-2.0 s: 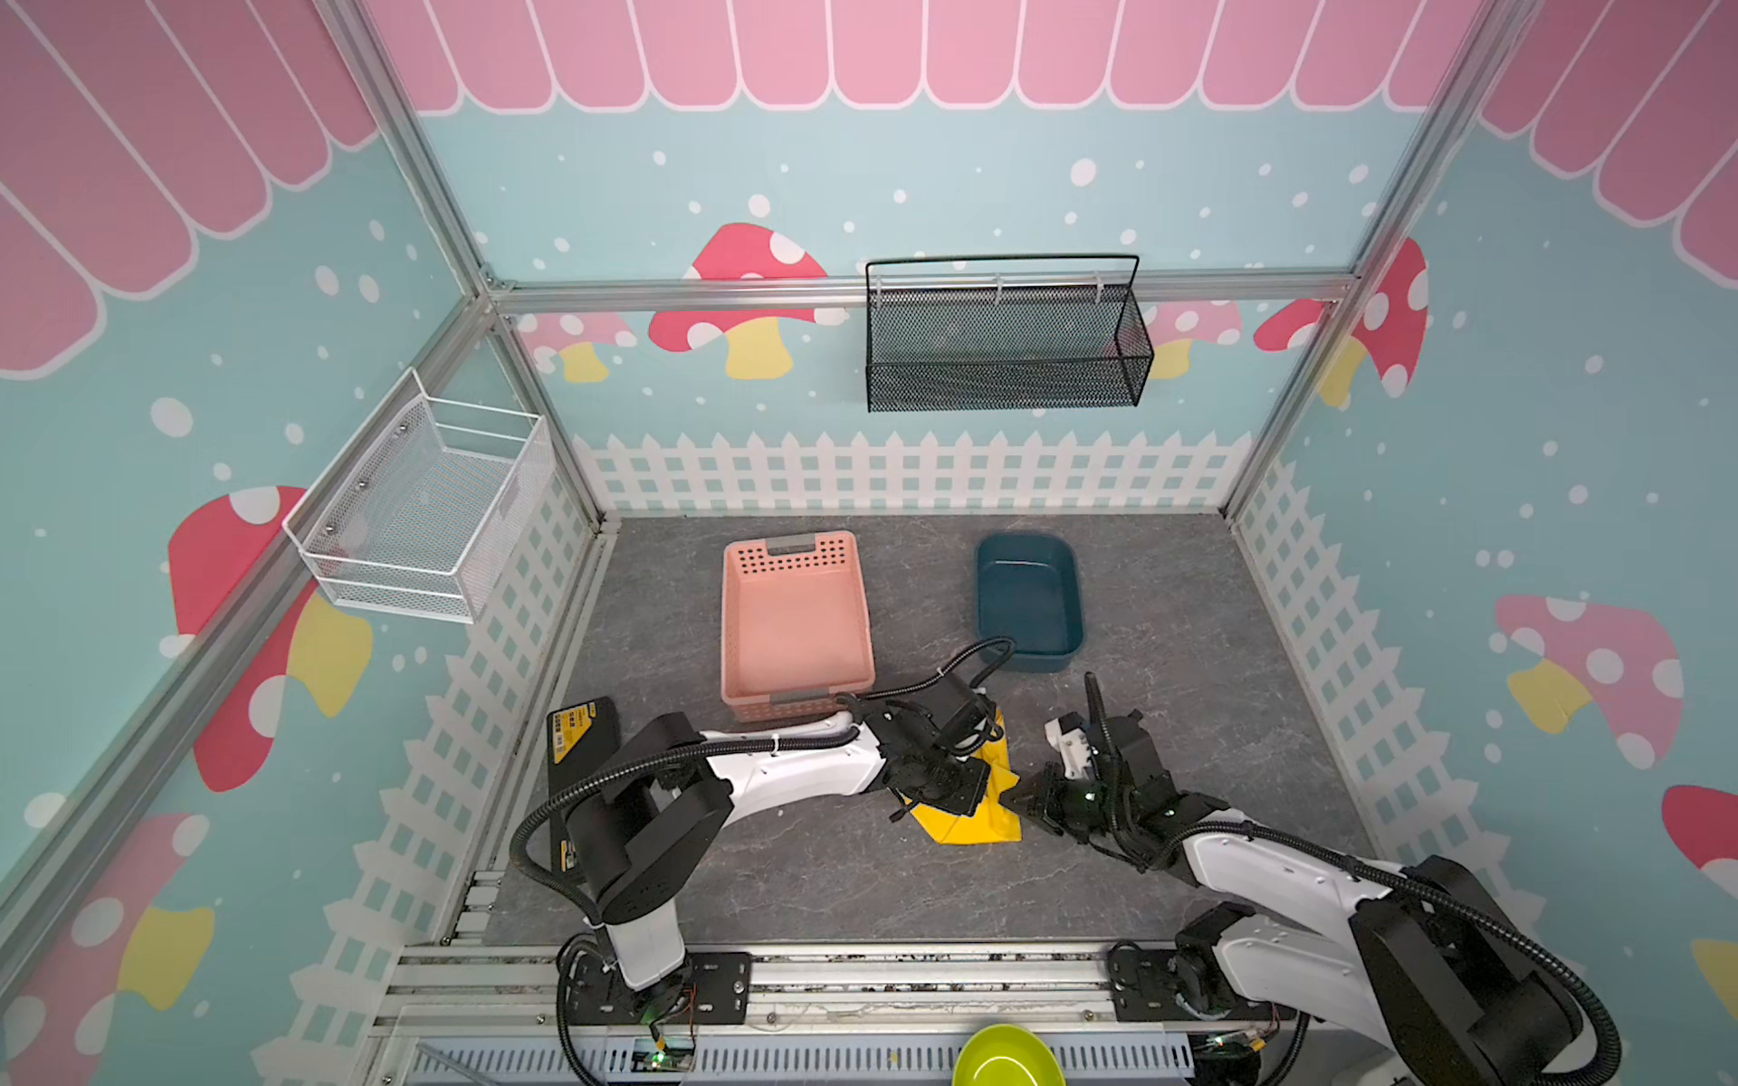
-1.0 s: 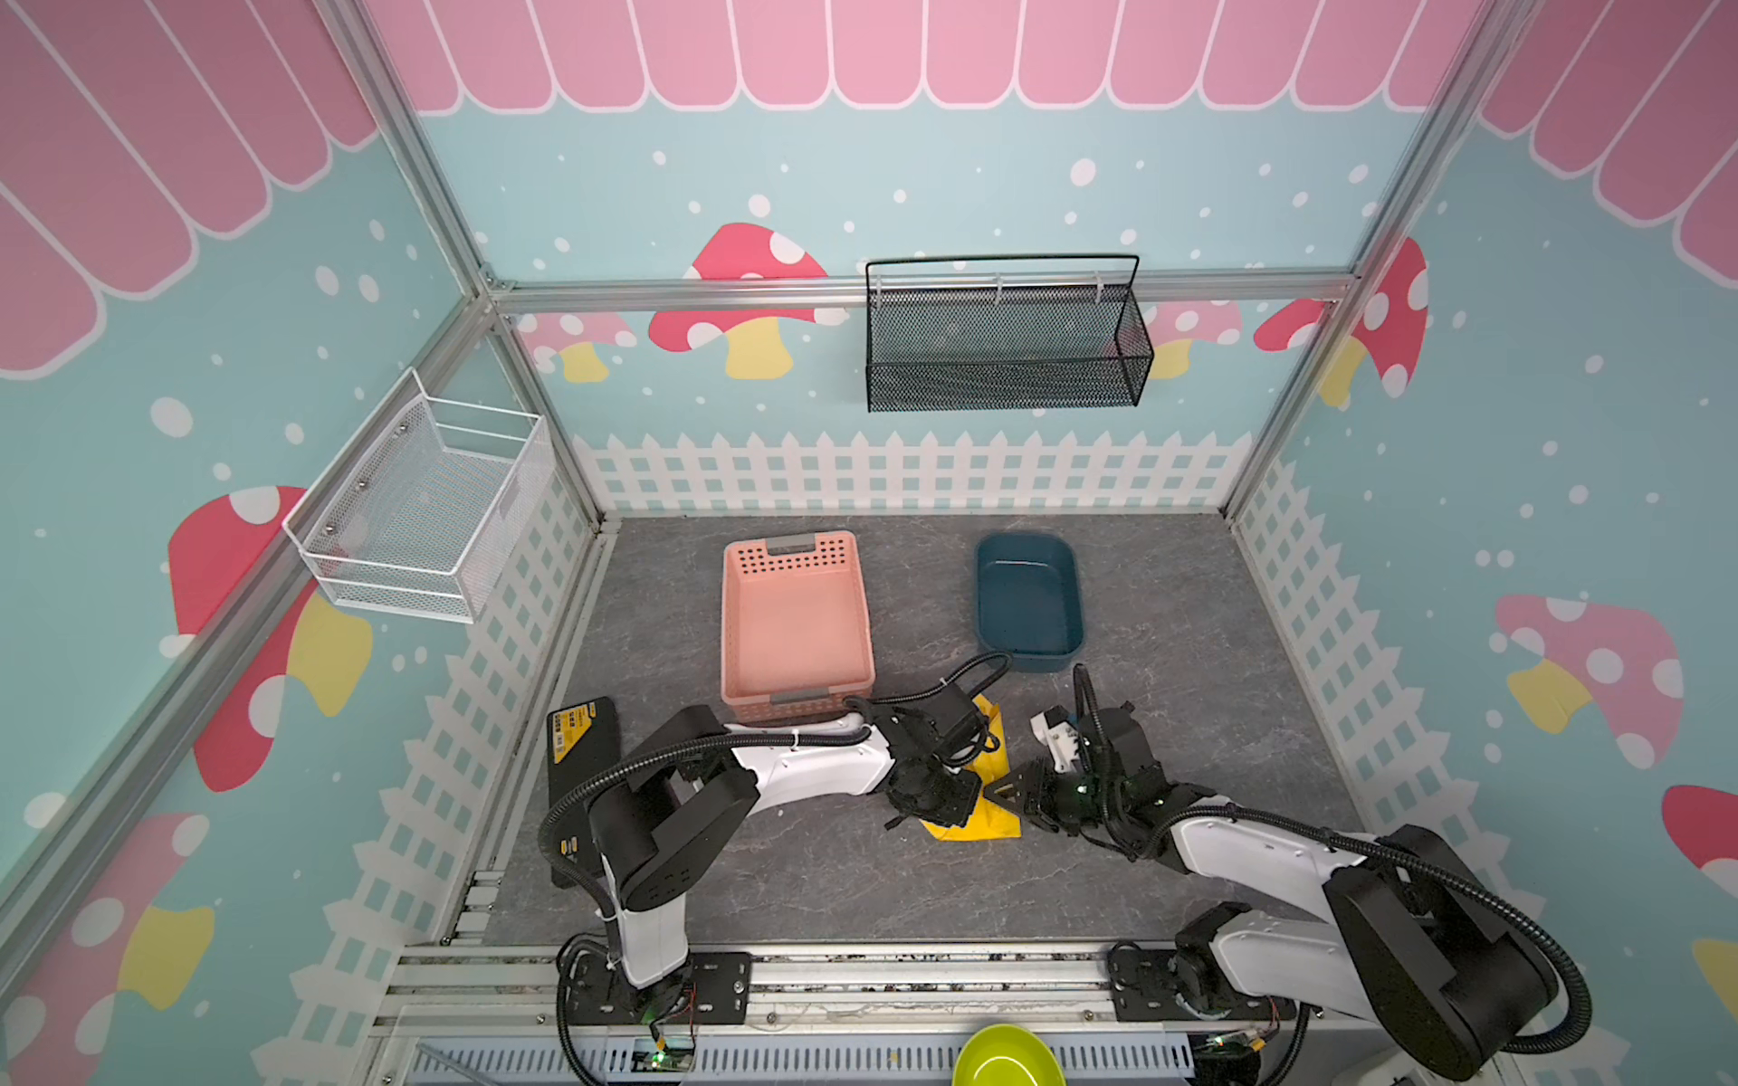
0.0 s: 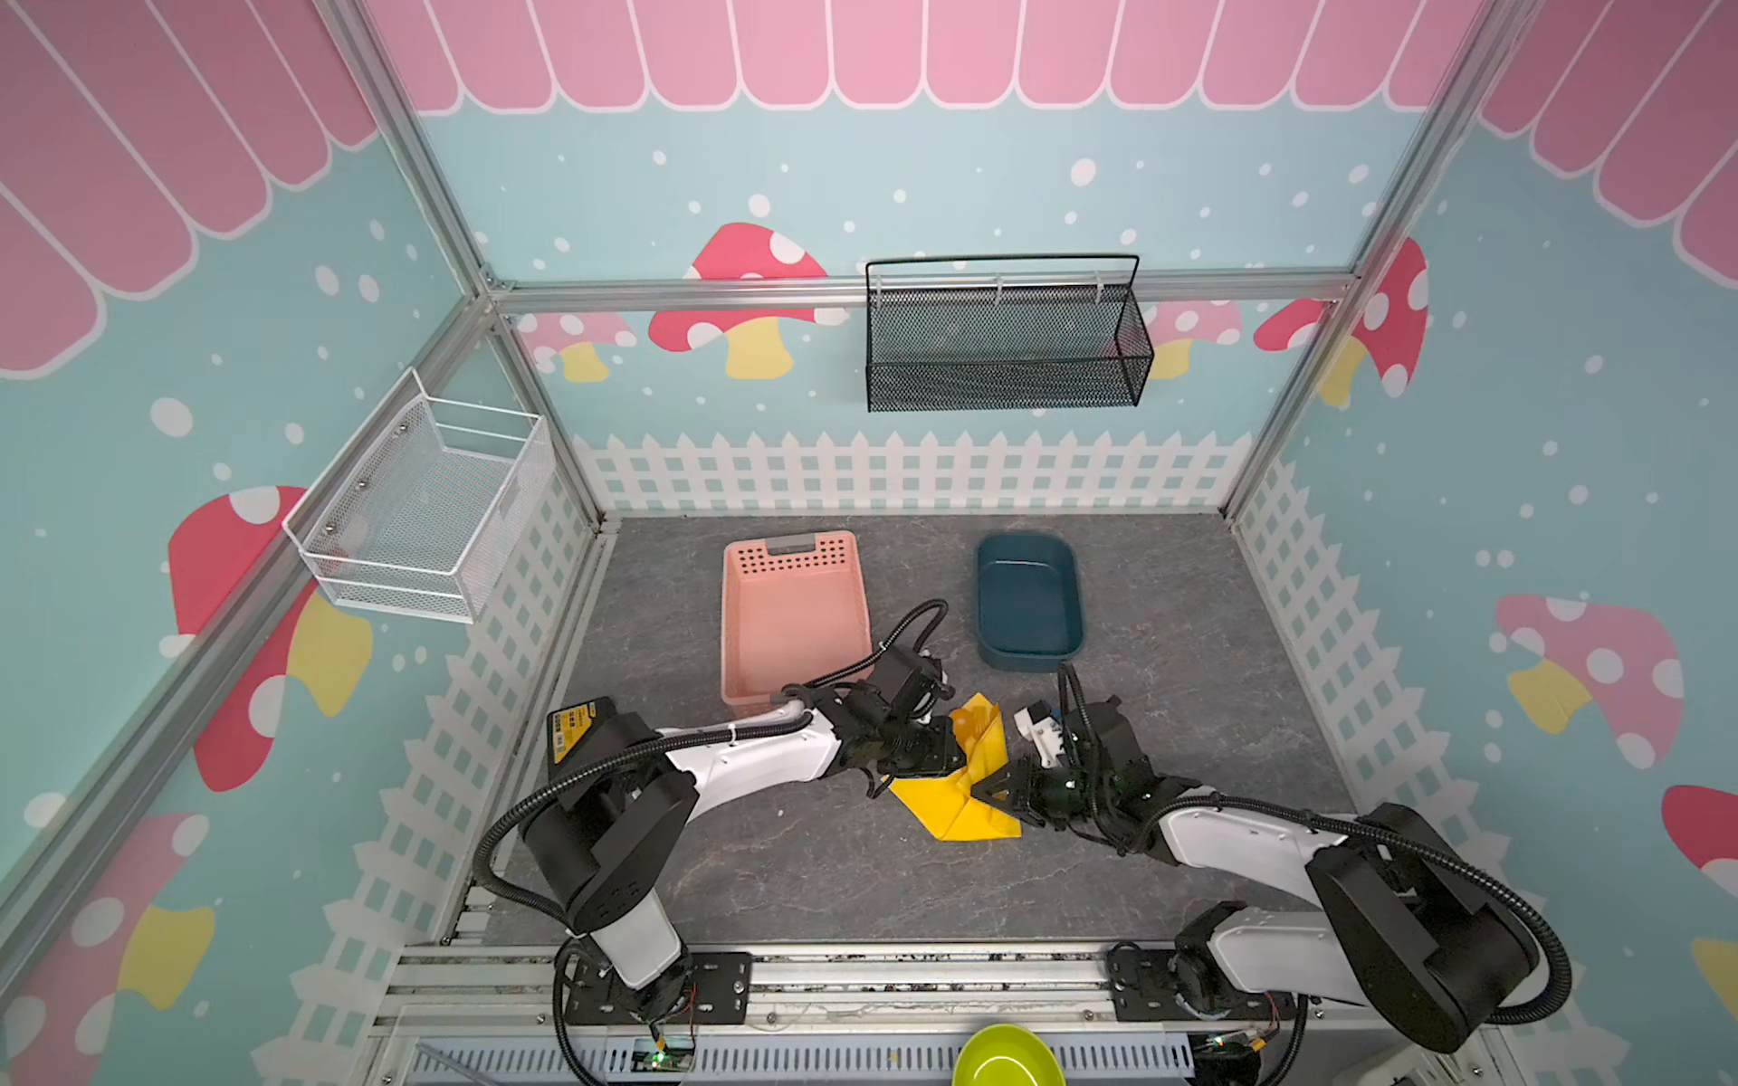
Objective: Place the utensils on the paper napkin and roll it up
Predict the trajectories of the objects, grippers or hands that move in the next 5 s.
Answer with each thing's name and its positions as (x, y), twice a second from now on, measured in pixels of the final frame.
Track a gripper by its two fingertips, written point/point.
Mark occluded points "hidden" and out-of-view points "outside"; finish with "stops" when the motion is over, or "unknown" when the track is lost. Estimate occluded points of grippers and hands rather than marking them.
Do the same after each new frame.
robot's left gripper: (952, 762)/(964, 761) (952, 780)/(972, 775) (963, 784)/(973, 781) (958, 781)/(959, 780) (942, 784)/(943, 783) (938, 783)/(939, 783) (936, 787)/(937, 787) (929, 785)/(937, 784) (931, 762)/(943, 760) (944, 781)/(950, 780) (936, 789)/(940, 789)

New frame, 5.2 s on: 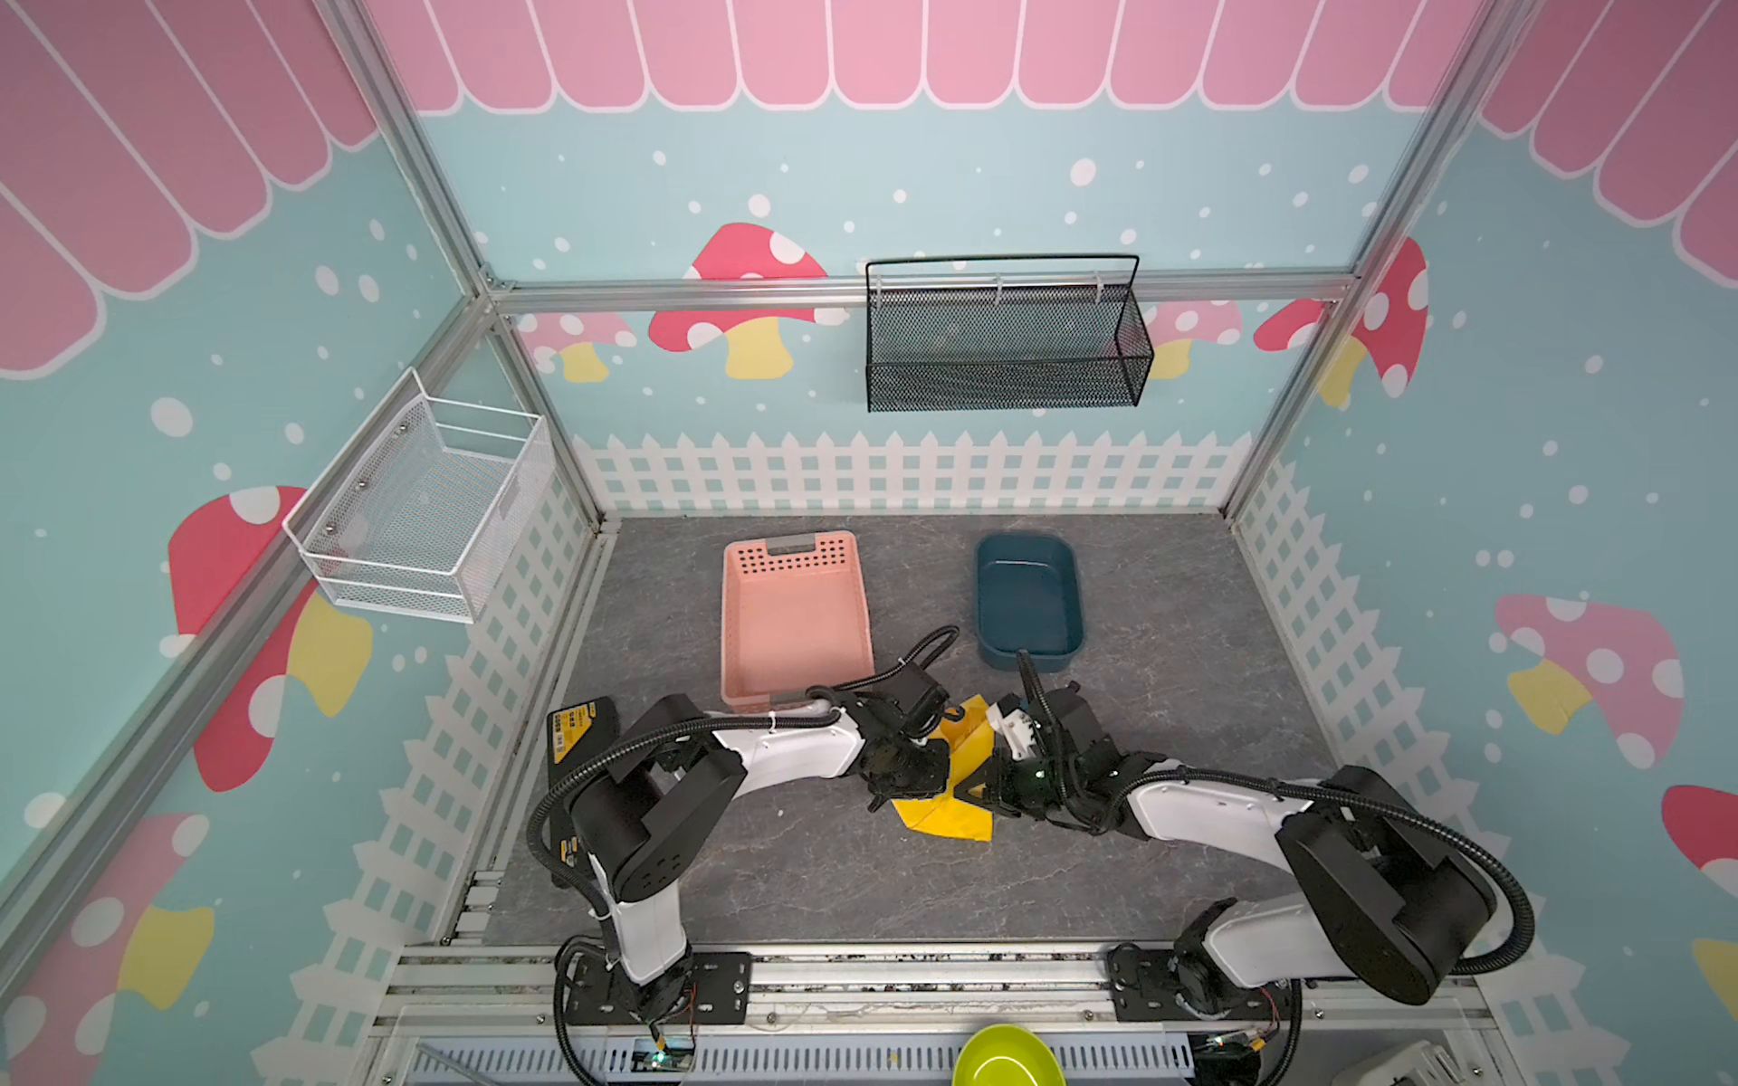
robot's left gripper: (937, 789)/(941, 789) (949, 788)/(952, 788) (953, 790)/(955, 789) (953, 789)/(955, 789) (938, 784)/(941, 784) (937, 786)/(940, 786) (936, 786)/(940, 786) (947, 779)/(953, 778) (949, 779)/(955, 778) (952, 773)/(957, 773) (967, 772)/(973, 771)
robot's right gripper: (955, 792)/(957, 793) (975, 773)/(976, 773) (964, 801)/(965, 801) (958, 805)/(959, 805) (960, 805)/(961, 805) (953, 777)/(954, 778) (966, 781)/(967, 782) (963, 773)/(964, 773) (993, 784)/(994, 784) (982, 797)/(984, 797) (981, 801)/(982, 801)

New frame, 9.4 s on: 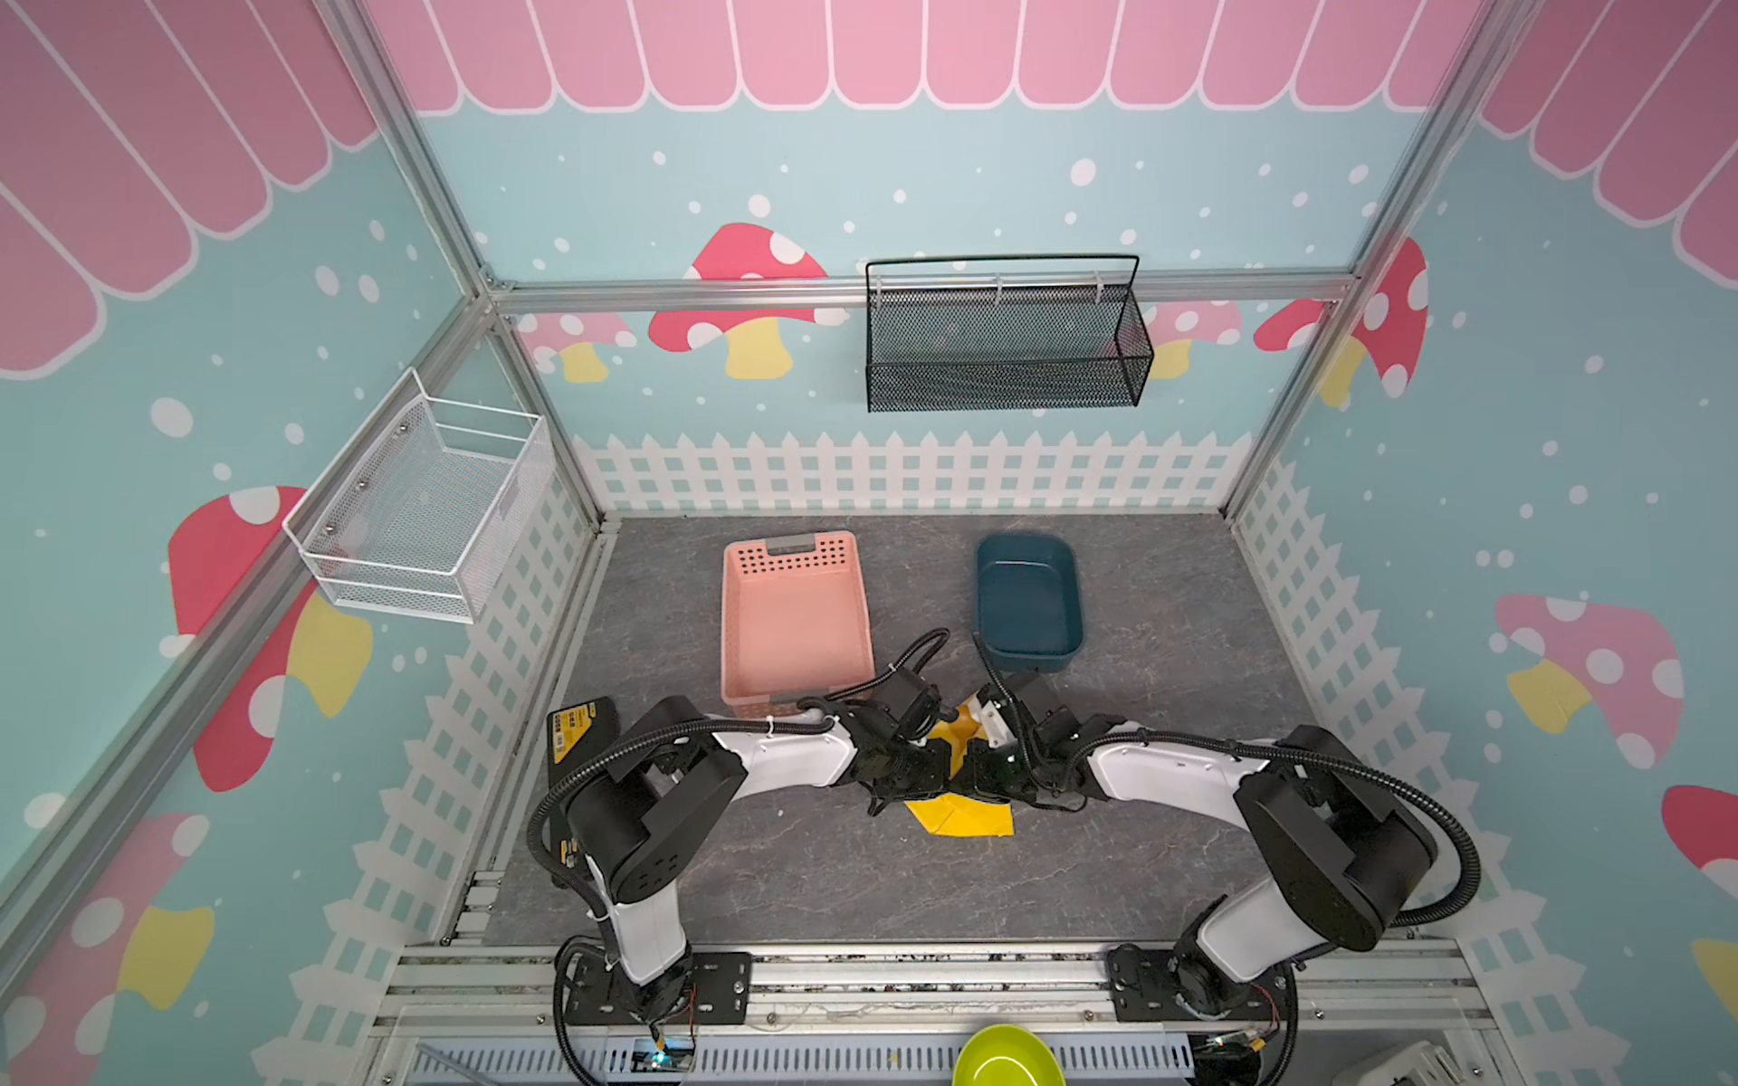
robot's left gripper: (945, 788)/(947, 787) (945, 788)/(946, 787) (912, 757)/(926, 754) (876, 794)/(902, 785) (899, 791)/(923, 779) (896, 776)/(921, 766) (895, 771)/(919, 762) (898, 767)/(905, 765) (934, 757)/(935, 757) (956, 764)/(958, 764) (955, 767)/(956, 766)

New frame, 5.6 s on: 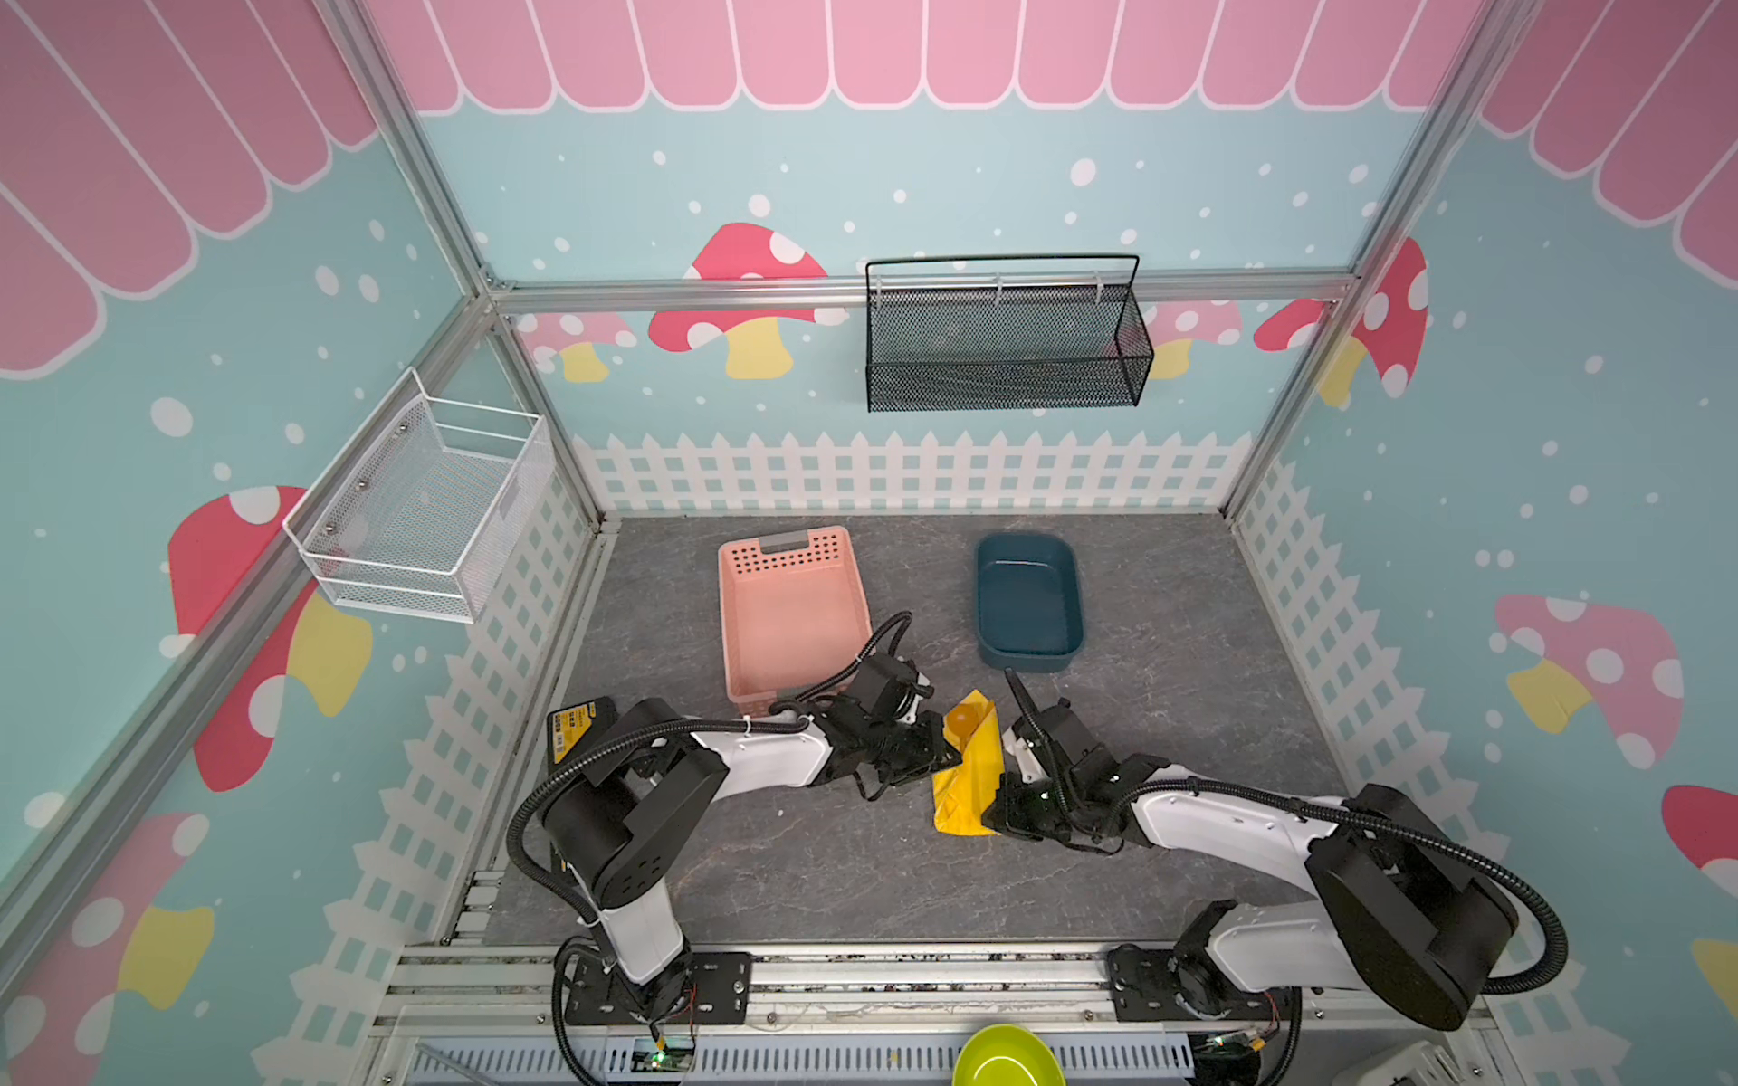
robot's left gripper: (959, 761)/(960, 760) (988, 747)/(990, 747) (1002, 758)/(1003, 758) (994, 767)/(995, 766) (994, 767)/(995, 766) (1010, 753)/(1011, 752) (1025, 749)/(1026, 749) (1018, 748)/(1019, 747) stops

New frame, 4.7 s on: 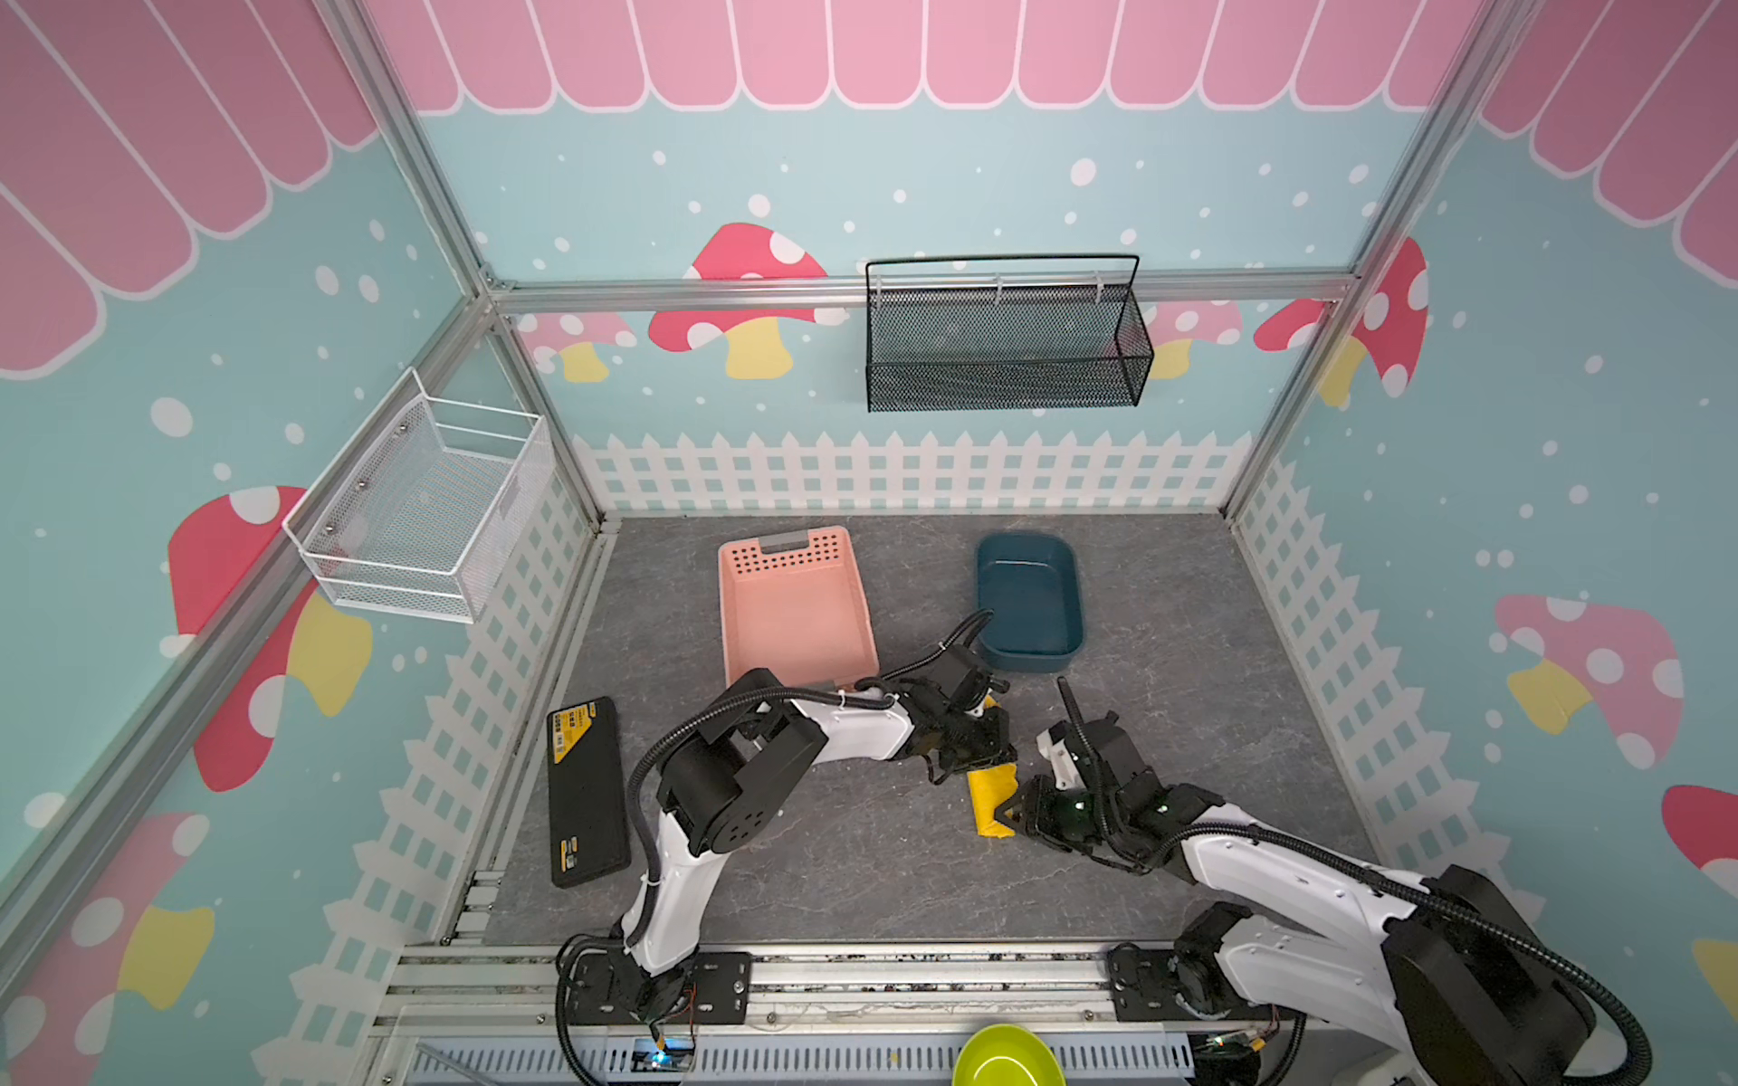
robot's left gripper: (1014, 758)/(1015, 758) (1014, 758)/(1015, 758) (1014, 759)/(1015, 759) (1023, 756)/(1024, 756) (1044, 774)/(1045, 774) stops
robot's right gripper: (996, 814)/(1011, 822) (1001, 817)/(1002, 818) (1018, 831)/(1019, 831) (1011, 831)/(1012, 831) (1008, 831)/(1009, 831) (1018, 836)/(1019, 836) (1037, 844)/(1038, 844) (1039, 839)/(1051, 844) (1039, 805)/(1056, 811) (1024, 794)/(1035, 798) (1019, 804)/(1035, 810)

